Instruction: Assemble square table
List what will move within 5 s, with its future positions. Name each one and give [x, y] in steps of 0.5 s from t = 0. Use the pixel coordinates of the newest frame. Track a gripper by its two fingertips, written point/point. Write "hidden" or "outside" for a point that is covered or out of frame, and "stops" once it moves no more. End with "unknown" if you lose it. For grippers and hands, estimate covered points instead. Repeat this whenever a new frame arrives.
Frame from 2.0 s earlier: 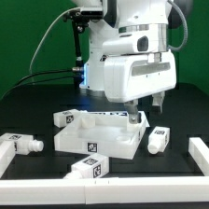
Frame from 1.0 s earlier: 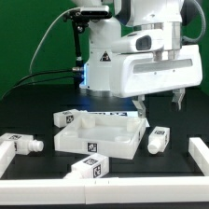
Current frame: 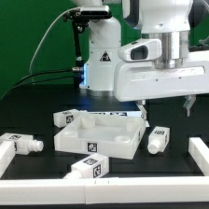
white table leg: [159, 140] [159, 140] [161, 140] [163, 140] [166, 137] [168, 119] [172, 121] [177, 122] stops
gripper: [150, 119]/[181, 116] [148, 125]/[180, 123] [150, 134]/[181, 132] [151, 139]/[180, 137] [159, 137]/[172, 136] [162, 112]/[174, 111] [166, 120]/[178, 119] [172, 121]/[184, 120] [161, 113]/[186, 110] [157, 108]/[188, 103] [143, 110]/[175, 105]

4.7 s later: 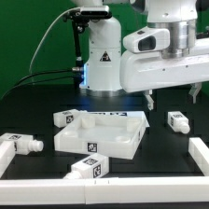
white table leg: [88, 169] [88, 169] [88, 169] [88, 169] [88, 169] [88, 168] [86, 168] [91, 156] [114, 114] [129, 110] [146, 99]
gripper: [157, 108]/[187, 103] [134, 114]/[168, 108] [125, 121]/[161, 115] [81, 144]/[120, 140] [85, 145]/[125, 141] [69, 164]/[107, 164] [75, 169]/[99, 169] [79, 160]/[95, 160] [116, 110]/[132, 110] [129, 107]/[144, 106] [143, 97]/[157, 96]

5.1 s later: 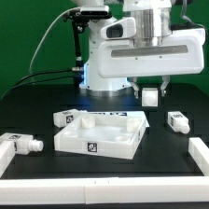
white table leg: [150, 97] [156, 102] [156, 107] [154, 112] [153, 117] [156, 118] [157, 120] [156, 122] [154, 124] stops
white square tabletop: [102, 135] [102, 135] [101, 135] [101, 135] [100, 135] [99, 131] [98, 129] stops
gripper: [143, 97]/[157, 96] [152, 102]/[165, 102] [154, 108]/[167, 107] [149, 111]/[161, 110] [147, 117]/[159, 116] [151, 118]/[163, 117] [151, 119]/[162, 119] [147, 122]/[167, 120] [142, 104]/[170, 101] [132, 105]/[161, 100] [106, 108]/[135, 102]

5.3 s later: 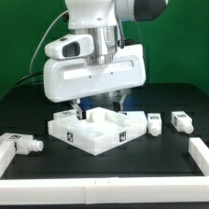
white square tabletop: [97, 130] [97, 130] [97, 130] [97, 130] [93, 131] [104, 122] [138, 128] [146, 140] [155, 160] [158, 163] [159, 163]
gripper: [85, 118]/[114, 111] [74, 125]/[101, 118] [54, 145]/[81, 137] [56, 145]/[77, 138] [65, 142]/[69, 141] [70, 133]/[72, 133] [98, 138]/[101, 138] [97, 142]/[100, 142] [105, 163]/[108, 163] [106, 167]/[114, 168] [98, 140]/[132, 140]

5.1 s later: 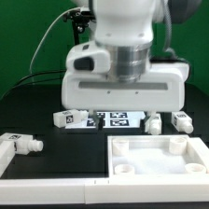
white table leg: [154, 124] [154, 124] [154, 124] [154, 124] [154, 124] [154, 124] [154, 124] [147, 121] [140, 119] [135, 118] [125, 120]
gripper: [102, 132]/[136, 132] [105, 128]/[141, 128] [134, 115]/[166, 115] [138, 115]/[168, 116] [146, 115]/[174, 117] [143, 121]/[172, 123] [140, 123]/[167, 126] [143, 123]/[155, 122] [136, 123]/[145, 117] [135, 119]/[137, 114] [130, 120]/[128, 115]

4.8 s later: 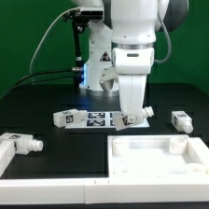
white table leg: [132, 119] [116, 122] [108, 123] [105, 127] [103, 129] stops
gripper: [132, 120]/[132, 114] [122, 121]/[115, 118] [112, 124]/[102, 122] [111, 129]/[99, 127] [115, 129]/[90, 126] [117, 121]/[102, 112] [118, 121]/[113, 113] [103, 122]/[118, 115] [97, 123]/[121, 116] [86, 123]/[118, 119] [84, 123]/[114, 122]

